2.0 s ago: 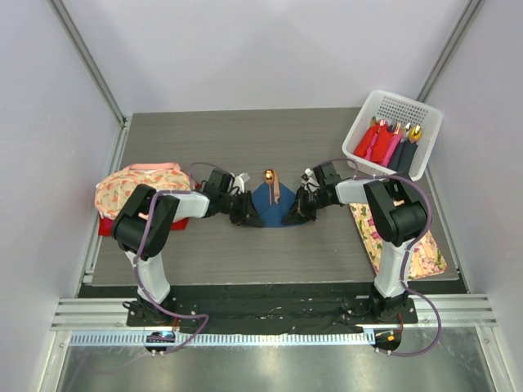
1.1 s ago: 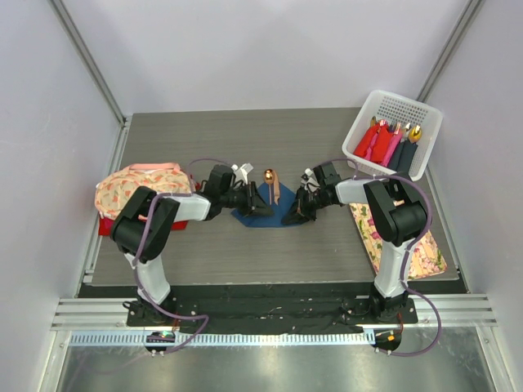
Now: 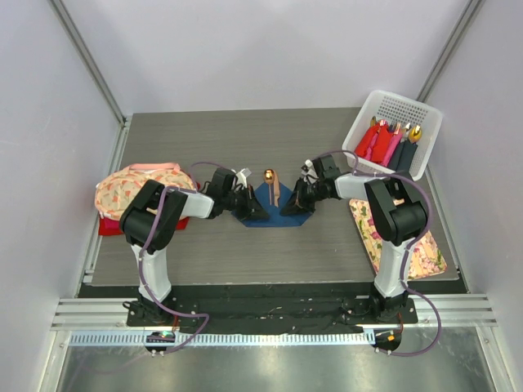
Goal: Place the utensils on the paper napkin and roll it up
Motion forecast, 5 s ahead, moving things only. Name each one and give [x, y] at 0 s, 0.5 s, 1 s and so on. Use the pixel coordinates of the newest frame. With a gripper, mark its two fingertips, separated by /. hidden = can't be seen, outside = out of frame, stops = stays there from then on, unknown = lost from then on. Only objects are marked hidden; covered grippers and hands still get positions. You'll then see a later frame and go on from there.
robot's left gripper: [268, 216]/[268, 216] [268, 216]/[268, 216] [268, 216]/[268, 216] [268, 216]/[268, 216] [268, 216]/[268, 216] [268, 216]/[268, 216] [268, 216]/[268, 216] [268, 216]/[268, 216] [262, 210]/[263, 209] [256, 225]/[256, 225] [256, 224]/[257, 224]
robot's right gripper: [282, 214]/[282, 214] [283, 214]/[285, 215] [296, 200]/[316, 207] [291, 201]/[307, 209] [290, 205]/[299, 212] [299, 206]/[299, 206] [278, 203]/[278, 203] [268, 207]/[268, 207] [270, 210]/[270, 210] [269, 210]/[269, 210] [263, 210]/[263, 210]

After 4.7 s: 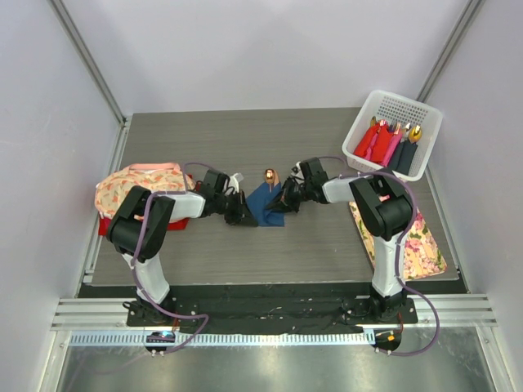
robot's left gripper: [256, 224]/[257, 224] [256, 224]/[257, 224] [248, 224]/[251, 222] [247, 205]/[249, 203] [254, 207]/[256, 206] [253, 209]/[253, 209] [253, 209]/[253, 209] [253, 203]/[254, 203] [259, 214]/[259, 214] stops
robot's right gripper: [266, 210]/[266, 210] [263, 209]/[263, 209] [254, 198]/[263, 209] [259, 205]/[262, 209] [259, 206]/[262, 209] [261, 197]/[263, 199] [266, 212]/[267, 213] [266, 215]/[267, 216] [266, 215]/[267, 216] [266, 191]/[267, 192] [268, 199]/[269, 200]

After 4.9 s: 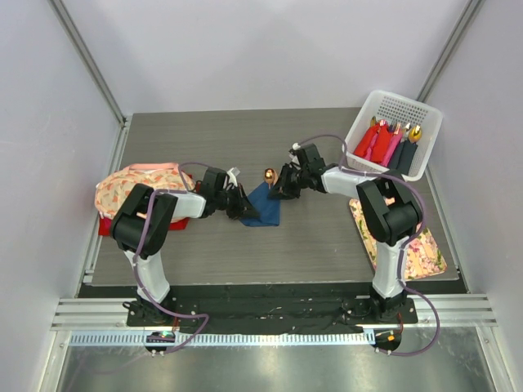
robot's left gripper: [258, 215]/[258, 214] [258, 215]/[258, 214] [257, 215]/[258, 214] [265, 208]/[267, 207] [264, 220]/[264, 220] [264, 220]/[265, 220] [264, 220]/[264, 219] [263, 220]/[264, 220] [261, 223]/[262, 223] [261, 224]/[261, 224] [243, 220]/[251, 218]

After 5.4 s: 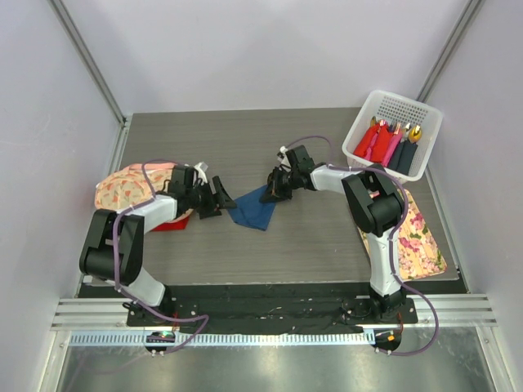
blue paper napkin: [254, 209] [254, 210] [255, 216] [254, 219] [253, 220] [256, 220] [260, 219] stops
robot's left gripper: [221, 213]/[236, 206] [229, 208]/[242, 201] [234, 223]/[245, 218] [231, 217]/[243, 212] [239, 220]/[248, 216] [238, 223]/[239, 223] [255, 217]/[256, 216] [263, 226]/[263, 225] stops
robot's right gripper: [262, 202]/[262, 202] [261, 203]/[261, 203] [261, 209]/[261, 209] [261, 213]/[261, 213] [261, 213]/[261, 213] [261, 213]/[261, 213] [261, 213]/[261, 213] [261, 213]/[261, 213] [263, 204]/[264, 205] [269, 203]/[269, 203] [269, 208]/[269, 208]

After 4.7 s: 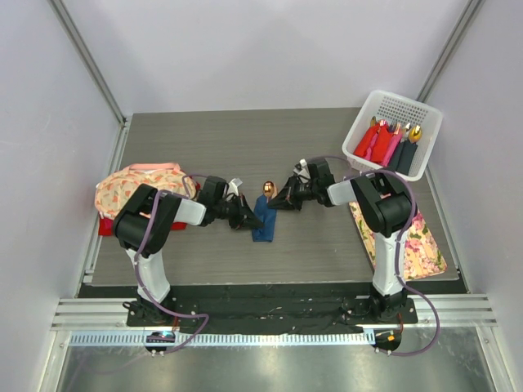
blue paper napkin: [264, 219] [264, 219] [266, 219] [268, 219] [272, 220] [273, 220] stops
robot's left gripper: [262, 225]/[262, 225] [262, 224]/[263, 224] [271, 220]/[271, 220] [279, 221]/[279, 221] [283, 224]/[283, 224] [282, 225]/[283, 224] [282, 225]/[283, 224] [282, 225]/[287, 222] stops
robot's right gripper: [269, 206]/[269, 206] [269, 208]/[270, 208] [269, 208]/[269, 208] [269, 208]/[269, 208] [268, 209]/[268, 209] [270, 207]/[270, 207] [280, 195]/[284, 197] [277, 198]/[288, 204] [277, 204]/[288, 209] [289, 220]/[290, 221] [291, 222]/[291, 222]

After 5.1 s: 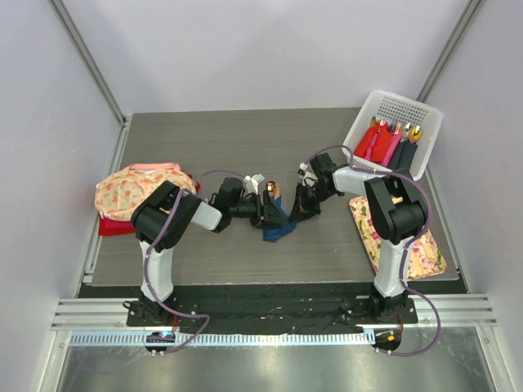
robot's left gripper: [281, 225]/[287, 221] [279, 230]/[280, 230] [278, 232]/[279, 232] [278, 232]/[279, 232] [278, 231]/[280, 230] [277, 232]/[279, 232] [275, 235]/[275, 234] [275, 235]/[275, 234] [275, 234]/[275, 234] [256, 208]/[264, 204] [235, 201]/[246, 195]
robot's right gripper: [291, 222]/[291, 222] [290, 223]/[290, 223] [280, 210]/[291, 214] [276, 208]/[283, 210] [280, 210]/[280, 210] [280, 210]/[280, 210] [276, 206]/[284, 208] [272, 203]/[283, 206] [279, 207]/[279, 207] [275, 205]/[275, 205] [275, 200]/[275, 200]

